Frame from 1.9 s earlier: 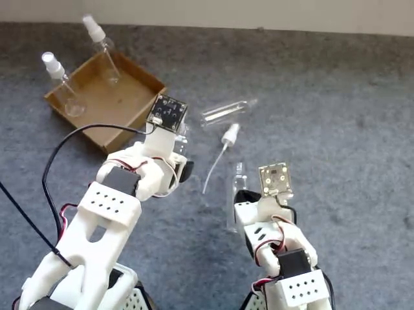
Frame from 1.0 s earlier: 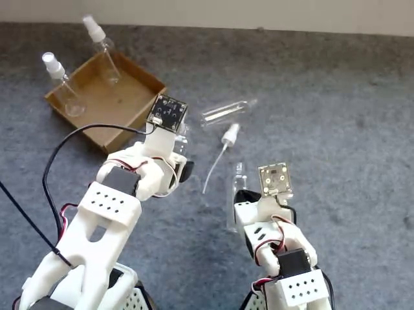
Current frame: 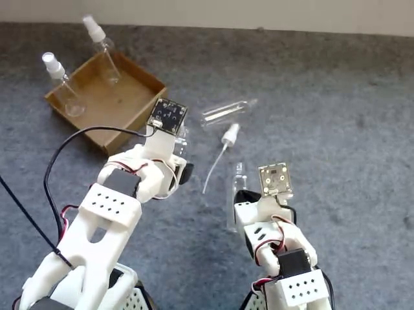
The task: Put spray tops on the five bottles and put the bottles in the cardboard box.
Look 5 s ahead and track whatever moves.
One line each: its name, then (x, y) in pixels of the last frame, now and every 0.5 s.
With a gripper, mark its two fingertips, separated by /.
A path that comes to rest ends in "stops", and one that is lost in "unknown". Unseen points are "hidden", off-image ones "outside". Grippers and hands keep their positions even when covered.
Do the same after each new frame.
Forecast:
clear plastic bottle: (175, 146) (175, 146) (175, 146) (175, 146) (175, 146) (175, 146) (175, 146) (175, 146) (175, 146) (175, 146) (170, 138)
left gripper: (160, 154)/(189, 161) (160, 154)/(189, 161) (160, 154)/(189, 161) (160, 154)/(189, 161) (160, 154)/(189, 161) (160, 154)/(189, 161) (160, 154)/(189, 161) (160, 154)/(189, 161) (160, 154)/(189, 161) (160, 154)/(189, 161) (154, 143)/(190, 151)

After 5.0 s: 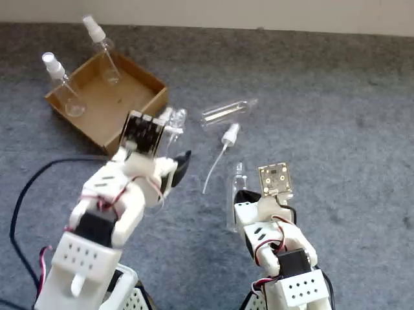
clear plastic bottle: (170, 138) (162, 148) (158, 152) (163, 148) (166, 145) (162, 143) (155, 139) (155, 139) (156, 141) (168, 149) (188, 160)
white spray top with tube: (221, 153) (221, 153) (221, 153) (221, 153) (221, 153) (221, 153) (224, 154) (230, 157) (235, 162) (246, 152) (261, 132)
clear plastic bottle: (228, 112) (228, 112) (228, 112) (228, 112) (228, 112) (228, 112) (228, 112) (228, 112) (229, 115) (233, 122) (237, 131)
left gripper: (154, 143)/(190, 151) (146, 144)/(184, 153) (141, 147)/(182, 154) (146, 143)/(187, 149) (147, 139)/(188, 145) (142, 138)/(184, 142) (136, 135)/(177, 138) (136, 135)/(178, 138) (137, 137)/(178, 140) (150, 144)/(190, 149) (170, 153)/(210, 163)
right gripper: (239, 191)/(243, 190) (239, 191)/(243, 190) (239, 191)/(243, 190) (262, 195)/(266, 194) (273, 172)/(278, 170) (262, 152)/(273, 150) (239, 138)/(255, 136) (230, 139)/(248, 138) (234, 142)/(248, 141) (249, 126)/(261, 126) (268, 97)/(280, 98)

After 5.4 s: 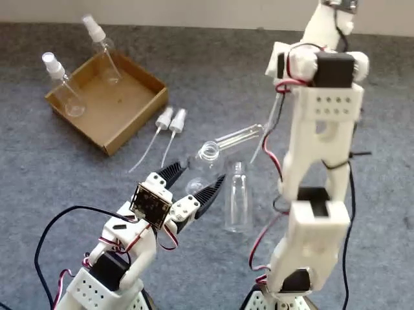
clear plastic bottle: (203, 169) (219, 190) (234, 216) (237, 221) (237, 221) (237, 221) (231, 214) (229, 211) (230, 212) (230, 214) (227, 211)
white spray top with tube: (273, 115) (294, 140) (299, 154) (299, 154) (299, 153) (299, 152) (272, 168) (253, 183) (243, 195) (241, 199) (243, 191)
left gripper: (186, 161)/(226, 174) (205, 180)/(240, 200) (222, 202)/(254, 230) (226, 207)/(256, 236) (226, 207)/(256, 236) (226, 207)/(256, 236) (221, 200)/(252, 226) (218, 198)/(250, 222) stops
right gripper: (283, 74)/(295, 75) (299, 91)/(317, 96) (306, 108)/(328, 115) (310, 113)/(333, 119) (310, 115)/(333, 121) (309, 116)/(332, 122) (278, 139)/(300, 143) (255, 161)/(276, 161) (244, 177)/(265, 175) (241, 183)/(262, 179) (240, 190)/(267, 181)

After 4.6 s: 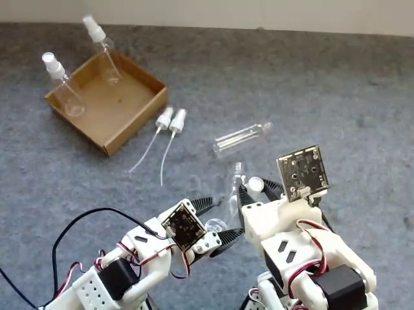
clear plastic bottle: (230, 214) (226, 210) (221, 192) (194, 155) (170, 142) (171, 141) (170, 139) (176, 141) (189, 149) (200, 138) (210, 93)
white spray top with tube: (241, 200) (244, 189) (233, 172) (197, 132) (171, 119) (172, 118) (169, 116) (174, 117) (187, 124) (197, 125) (196, 111)
left gripper: (219, 200)/(250, 225) (217, 196)/(247, 222) (204, 182)/(237, 204) (174, 149)/(216, 158) (150, 138)/(193, 142) (150, 137)/(194, 142) (149, 133)/(194, 137) (154, 135)/(199, 140) (167, 142)/(211, 149) (176, 149)/(216, 158) (176, 150)/(211, 156)
right gripper: (241, 184)/(262, 180) (240, 191)/(268, 181) (244, 196)/(274, 185) (243, 198)/(272, 185) (225, 182)/(230, 180) (215, 179)/(219, 177) (199, 177)/(203, 175) (181, 188)/(185, 185) (179, 190)/(183, 187) (186, 187)/(189, 184) (200, 178)/(204, 176)

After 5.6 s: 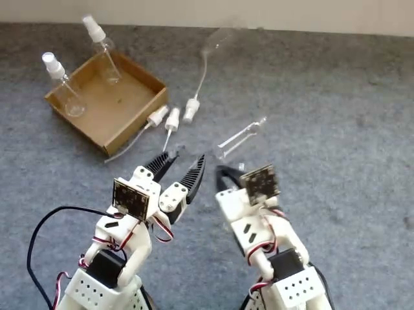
clear plastic bottle: (222, 39) (249, 54) (237, 46) (242, 49) stops
white spray top with tube: (196, 94) (207, 99) (201, 96) (204, 97) (203, 97) (203, 97) hidden hidden hidden hidden (203, 97)
left gripper: (177, 152)/(204, 154) (177, 162)/(202, 166) (176, 163)/(201, 168) (154, 156)/(184, 158) (155, 138)/(185, 141) (173, 115)/(200, 123) (199, 86)/(222, 96) (224, 77)/(246, 88) (224, 79)/(244, 90) (205, 70)/(227, 79) (166, 44)/(190, 50)
right gripper: (217, 168)/(221, 166) (289, 156)/(293, 155) (296, 155)/(299, 154) (296, 155)/(299, 154) (294, 155)/(298, 154) (291, 154)/(295, 154) (283, 154)/(287, 153) stops

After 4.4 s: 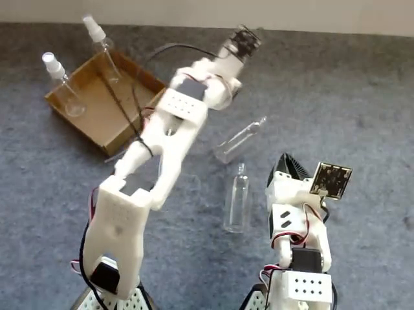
left gripper: (215, 76)/(236, 87) (164, 44)/(189, 49) (171, 44)/(194, 54) (179, 50)/(200, 64) (179, 66)/(198, 75) (175, 67)/(196, 74) (167, 65)/(190, 71) (157, 79)/(182, 87) (146, 108)/(172, 114) (139, 160)/(163, 167) (142, 180)/(165, 185)
right gripper: (283, 154)/(287, 153) (283, 154)/(287, 153) (283, 154)/(287, 153) (283, 154)/(287, 153) (283, 154)/(287, 153) (283, 154)/(287, 153) (288, 148)/(292, 148) (297, 129)/(301, 129) (295, 89)/(300, 88) (281, 58)/(287, 57) (260, 39)/(269, 38)

